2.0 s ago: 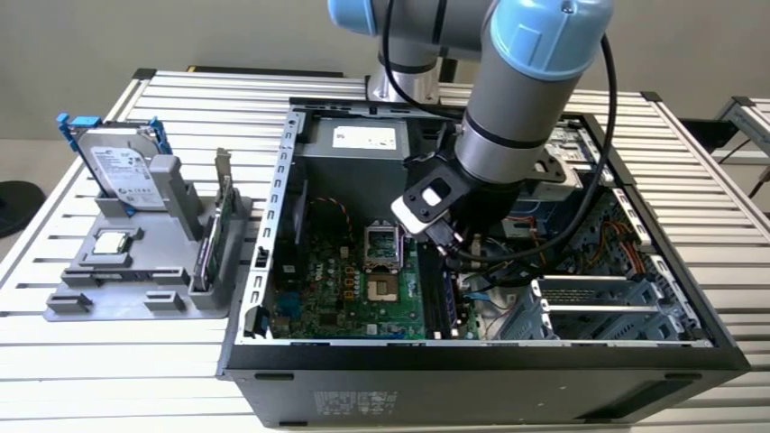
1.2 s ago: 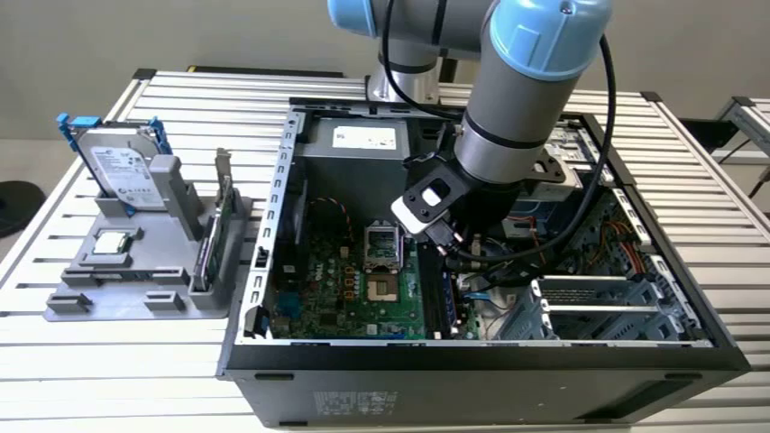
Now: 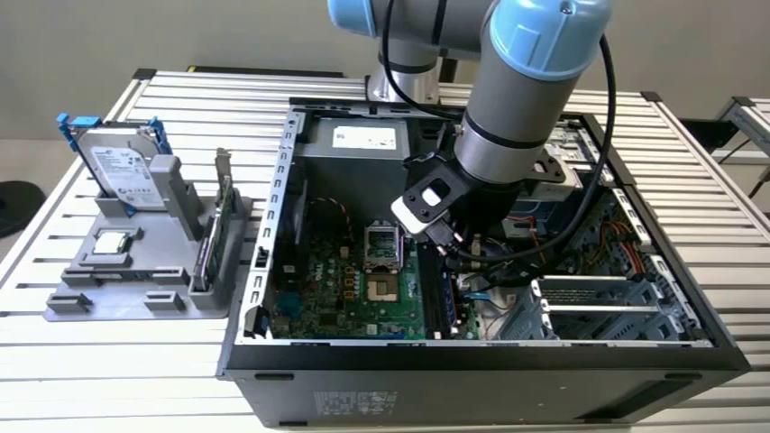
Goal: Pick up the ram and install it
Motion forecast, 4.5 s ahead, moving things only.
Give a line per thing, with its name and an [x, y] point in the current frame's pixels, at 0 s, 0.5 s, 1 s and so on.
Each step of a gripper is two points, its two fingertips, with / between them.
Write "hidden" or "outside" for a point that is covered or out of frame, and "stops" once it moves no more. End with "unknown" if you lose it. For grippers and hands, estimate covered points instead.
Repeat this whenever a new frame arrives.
gripper: [447, 270]/[447, 270] [447, 270]/[447, 270] [447, 270]/[447, 270] [447, 270]/[447, 270] [447, 270]/[447, 270] [447, 269]/[447, 269] [449, 263]/[449, 263] [453, 252]/[453, 252] [457, 241]/[457, 241] [461, 229]/[461, 229]

